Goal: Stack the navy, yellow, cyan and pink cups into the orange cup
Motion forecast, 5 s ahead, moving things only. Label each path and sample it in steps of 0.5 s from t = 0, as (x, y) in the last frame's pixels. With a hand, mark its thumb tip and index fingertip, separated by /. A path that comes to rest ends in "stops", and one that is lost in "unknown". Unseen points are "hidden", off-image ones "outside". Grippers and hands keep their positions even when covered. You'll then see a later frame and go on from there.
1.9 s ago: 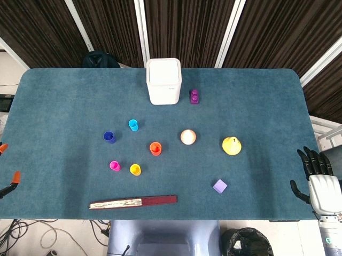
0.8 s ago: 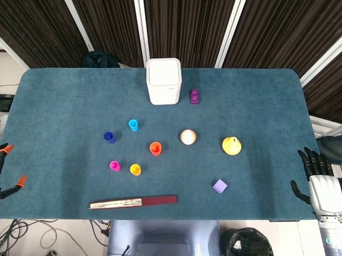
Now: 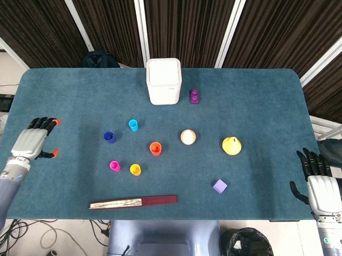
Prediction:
navy cup: (110, 138) (110, 138) (110, 138) (110, 138) (110, 138) (112, 137) (120, 136) (129, 136) (143, 139) (150, 142) (153, 144)
left hand: (58, 150)/(60, 122) (80, 145)/(84, 121) (95, 144)/(101, 124) (102, 142)/(107, 126) (106, 142)/(111, 128) (110, 142)/(115, 129) (117, 141)/(123, 128) (125, 141)/(132, 128) (139, 144)/(146, 130) (146, 147)/(154, 133) (149, 149)/(157, 135)
right hand: (292, 182)/(298, 151) (293, 181)/(298, 151) (294, 181)/(300, 151) (294, 181)/(300, 150) (294, 181)/(301, 150) (294, 180)/(301, 150) (294, 180)/(301, 150) (295, 180)/(302, 150) (296, 180)/(304, 149) stops

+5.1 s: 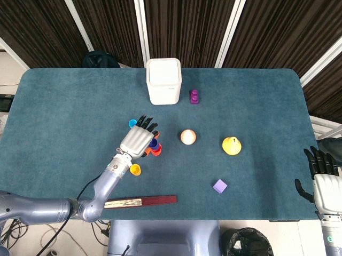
left hand: (150, 149)/(158, 135) (151, 150)/(159, 137) (152, 150)/(160, 137) (154, 151)/(166, 130) (145, 156)/(158, 135) (125, 166)/(138, 148) (120, 174)/(131, 157) (126, 176)/(139, 161) (131, 176)/(143, 161) (131, 175)/(141, 163) (133, 173)/(141, 163)

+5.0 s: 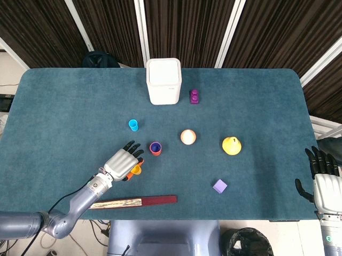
yellow cup: (136, 170) (148, 156) (156, 145) (156, 147) stops
left hand: (133, 173)/(141, 163) (144, 161)/(152, 149) (152, 150)/(160, 138) (152, 151)/(160, 140) (151, 153)/(158, 142) (149, 153)/(162, 129) (137, 139)/(145, 114) (129, 134)/(135, 114) (125, 132)/(131, 113) (126, 131)/(131, 114) (129, 131)/(135, 116)

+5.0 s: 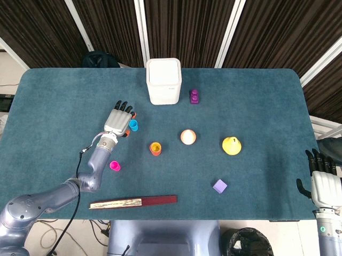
cyan cup: (134, 125) (134, 125) (132, 123) (149, 127) (152, 138) (154, 144) (155, 145) stops
left hand: (129, 131)/(135, 116) (133, 131)/(138, 119) (131, 128)/(136, 117) (147, 132)/(153, 121) (150, 143)/(158, 132) (151, 148)/(160, 136) (152, 150)/(161, 137) (152, 152)/(164, 134) (132, 152)/(142, 134) (105, 167)/(116, 149) (106, 174)/(116, 158)
right hand: (298, 179)/(307, 150) (299, 179)/(308, 150) (299, 179)/(308, 150) (300, 178)/(309, 149) (301, 178)/(311, 149) (303, 178)/(313, 149) stops

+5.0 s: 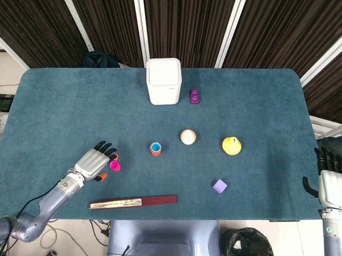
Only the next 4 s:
pink cup: (115, 166) (115, 166) (117, 165) (131, 157) (149, 144) (154, 145) stops
left hand: (106, 174)/(116, 158) (112, 172)/(120, 160) (113, 169)/(121, 159) (127, 161)/(134, 150) (145, 148)/(153, 137) (150, 149)/(158, 139) (150, 152)/(161, 138) (139, 155)/(154, 133) (95, 159)/(106, 129)

